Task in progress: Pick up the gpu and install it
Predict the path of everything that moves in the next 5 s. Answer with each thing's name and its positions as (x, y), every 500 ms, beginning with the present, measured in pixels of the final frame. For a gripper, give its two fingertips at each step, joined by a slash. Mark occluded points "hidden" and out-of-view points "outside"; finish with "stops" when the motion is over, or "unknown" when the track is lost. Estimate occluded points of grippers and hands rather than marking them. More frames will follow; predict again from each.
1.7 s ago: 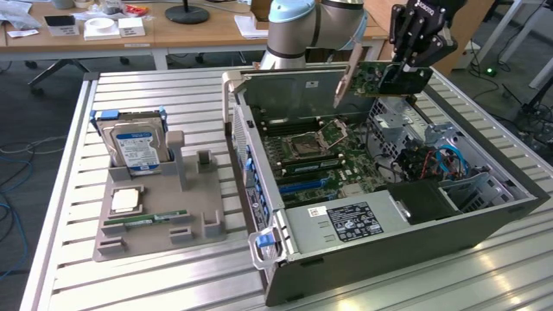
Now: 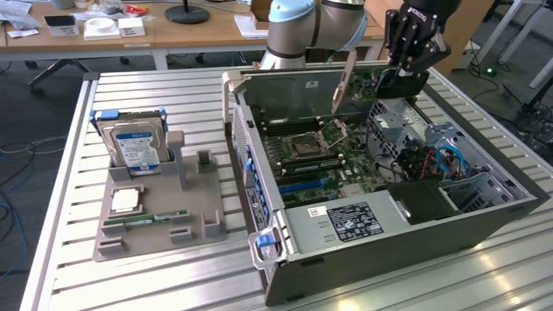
graphics card: (384, 82) (380, 83) (378, 84) (377, 85) (376, 85) (375, 86) (375, 86) (374, 87) (372, 88) (369, 89) (368, 91)
gripper: (389, 80)/(394, 86) (385, 81)/(390, 87) (383, 81)/(388, 87) (382, 81)/(387, 87) (381, 82)/(386, 88) (381, 83)/(385, 89) (381, 83)/(385, 89) (379, 84)/(384, 90) (377, 84)/(381, 90) (375, 85)/(380, 91) (373, 87)/(378, 93)

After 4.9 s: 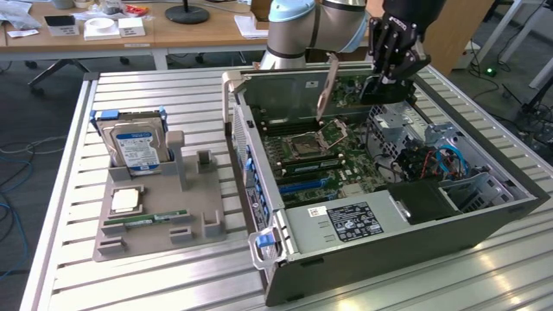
graphics card: (368, 91) (366, 93) (365, 95) (364, 97) (364, 97) (364, 98) (363, 98) (362, 100) (361, 102) (360, 104) (359, 107)
gripper: (373, 87)/(378, 93) (372, 90)/(376, 96) (370, 92)/(375, 98) (369, 93)/(373, 99) (368, 94)/(373, 100) (368, 94)/(373, 100) (368, 94)/(372, 100) (367, 97)/(371, 103) (366, 99)/(370, 105) (364, 101)/(369, 107) (363, 103)/(367, 110)

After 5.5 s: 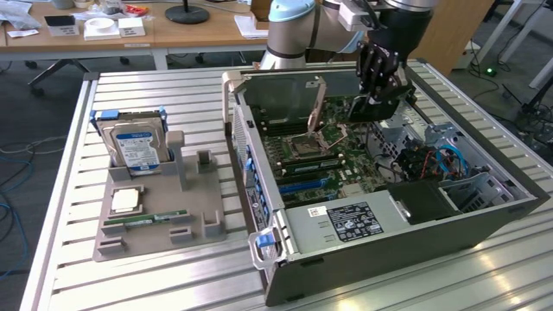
graphics card: (358, 109) (358, 109) (357, 110) (356, 111) (355, 113) (355, 113) (354, 115) (354, 116) stops

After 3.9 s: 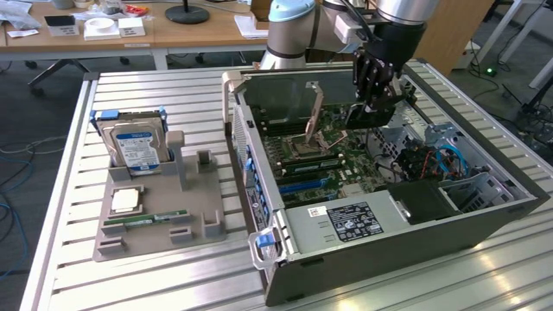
graphics card: (353, 117) (353, 118) (352, 118) (351, 120) (350, 121) (349, 122) (348, 124) (347, 125) stops
gripper: (358, 113)/(362, 119) (358, 114)/(362, 120) (357, 115)/(361, 121) (356, 116)/(360, 122) (355, 118)/(359, 124) (355, 118)/(359, 125) (354, 120)/(357, 127) (352, 122)/(356, 128) stops

